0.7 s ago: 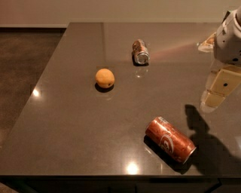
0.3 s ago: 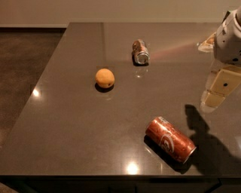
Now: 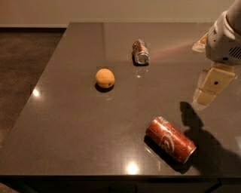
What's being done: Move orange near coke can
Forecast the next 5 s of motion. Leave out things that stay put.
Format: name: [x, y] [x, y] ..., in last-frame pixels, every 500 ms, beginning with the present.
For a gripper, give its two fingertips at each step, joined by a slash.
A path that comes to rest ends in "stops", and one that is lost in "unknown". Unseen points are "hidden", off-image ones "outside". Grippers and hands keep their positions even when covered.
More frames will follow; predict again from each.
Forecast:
orange: [105, 78] [105, 78] [105, 78] [105, 78] [105, 78] [105, 78] [105, 78] [106, 81] [119, 85] [134, 91] [142, 100]
robot gripper: [198, 107]/[194, 48] [178, 103]/[179, 52] [156, 97]/[160, 57] [134, 96]/[141, 61] [117, 96]/[124, 64] [105, 96]/[112, 67] [100, 95]/[106, 70] [103, 92]/[107, 76] [116, 96]/[120, 80] [131, 103]/[135, 85] [139, 112]/[142, 94]

